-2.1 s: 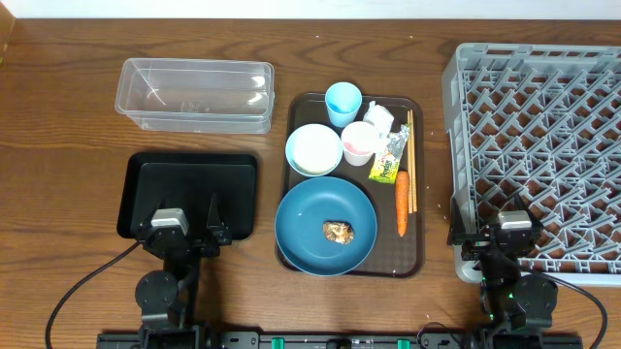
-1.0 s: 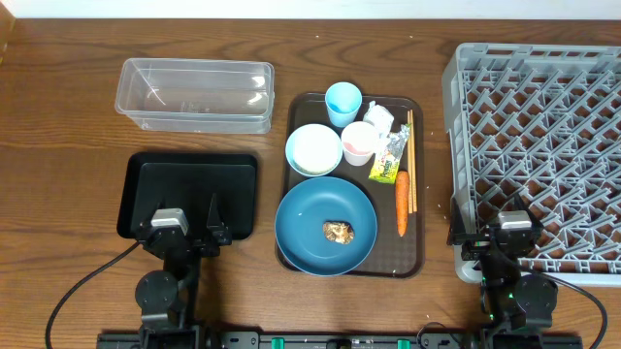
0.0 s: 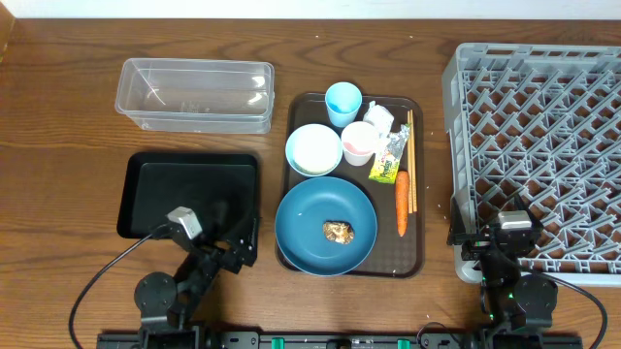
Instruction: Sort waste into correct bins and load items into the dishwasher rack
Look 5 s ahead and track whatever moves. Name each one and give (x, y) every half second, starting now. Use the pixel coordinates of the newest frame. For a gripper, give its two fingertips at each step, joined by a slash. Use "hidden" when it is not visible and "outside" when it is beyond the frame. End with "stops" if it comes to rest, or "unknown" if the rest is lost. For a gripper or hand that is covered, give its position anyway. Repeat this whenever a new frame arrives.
robot's left gripper: (230, 203)/(261, 213) (245, 208)/(273, 223) (264, 203)/(306, 208) (316, 201)/(362, 219) (338, 231)/(385, 243) (337, 245)/(384, 255) (344, 236)/(391, 248) (346, 233)/(391, 244) (349, 230)/(394, 243) (354, 229)/(387, 239) (361, 230)/(382, 236)

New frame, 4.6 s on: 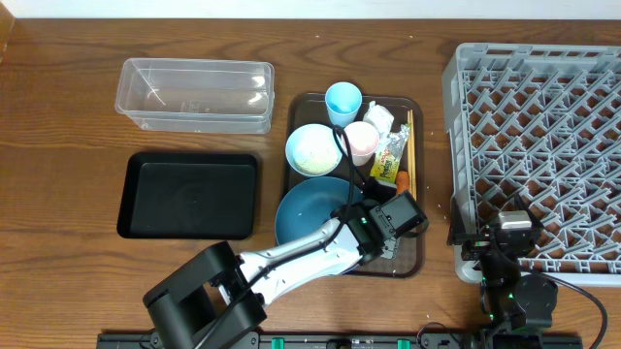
large blue plate: (326, 226) (326, 226) (324, 221) (321, 219) (307, 214) (268, 193) (228, 185) (215, 182) (203, 178) (194, 174) (186, 171)
brown food scrap: hidden (338, 232) (336, 227) hidden hidden (239, 210) hidden hidden (192, 193) (190, 197) (187, 203)
robot's left gripper: (357, 227)/(388, 237) (362, 230)/(381, 236) (370, 232)/(371, 232) (367, 232)/(368, 232) (369, 228)/(370, 228) (339, 209)/(341, 209) (262, 164)/(263, 164) (225, 143)/(226, 143) (208, 148)/(208, 147) (178, 143)/(178, 142) (176, 141)/(176, 140)

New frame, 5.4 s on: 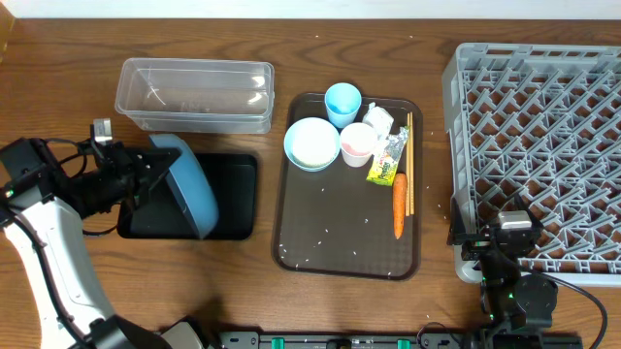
large blue plate: (187, 185) (189, 195) (189, 202) (225, 199) (288, 200) (328, 206) (330, 218) stops
robot's left gripper: (179, 152)/(179, 151) (222, 174)/(223, 174) (210, 174)/(211, 174) (264, 194)/(265, 194) (341, 215)/(342, 215) (374, 222)/(376, 222) (376, 235)/(377, 235) (372, 240)/(380, 243) (359, 238)/(378, 245) (317, 169)/(342, 172) (318, 152)/(340, 158)

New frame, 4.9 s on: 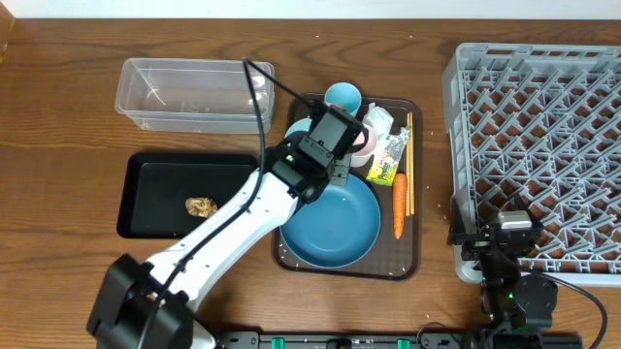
robot's left gripper: (316, 151)/(340, 156) (323, 151)/(344, 159) (308, 144)/(330, 150) (311, 148)/(333, 154) (316, 152)/(338, 158) (317, 153)/(339, 159) (317, 157)/(338, 163) (324, 158)/(334, 162) (329, 160)/(330, 160) (328, 158)/(329, 159) (325, 161)/(329, 163)

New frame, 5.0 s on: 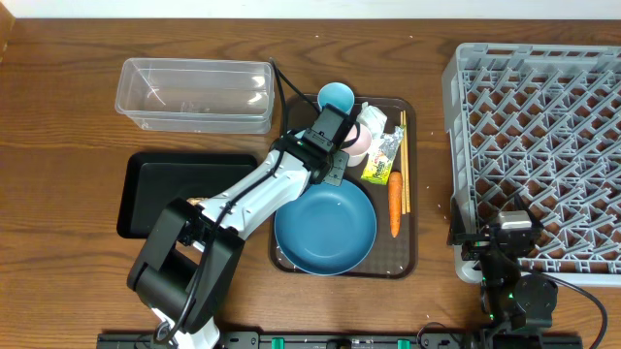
light blue rice bowl: (307, 151) (307, 151) (305, 152) (304, 152) (303, 152) (302, 152) (296, 152) (291, 151) hidden (224, 174) (222, 183)
robot's left gripper: (325, 161)/(329, 163) (321, 159)/(333, 163) (321, 158)/(335, 163) (321, 162)/(333, 166) (328, 164)/(329, 164) (326, 165)/(327, 165) (325, 157)/(326, 158) (315, 153)/(317, 153) (255, 148)/(256, 148) (234, 152)/(235, 151) (236, 162)/(237, 161)

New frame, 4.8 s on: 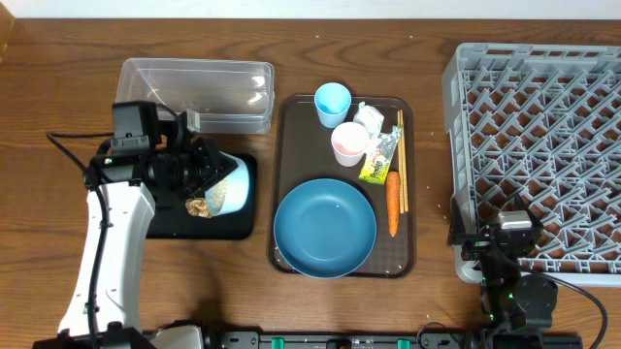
brown food scrap: (201, 207) (201, 207) (201, 207) (201, 207) (201, 207) (201, 207) (190, 200) hidden hidden hidden hidden
light blue rice bowl: (225, 183) (218, 182) (214, 178) (213, 176) (211, 176) (209, 175) (229, 176) stops
robot's left gripper: (236, 165)/(237, 165) (219, 164)/(220, 163) (212, 161)/(212, 161) (213, 160)/(213, 159) (210, 154)/(210, 154) (201, 160)/(201, 159) (199, 176)/(200, 176) (209, 190)/(226, 170) (222, 174)/(264, 174) (220, 184)/(256, 185) (227, 187)/(261, 192)

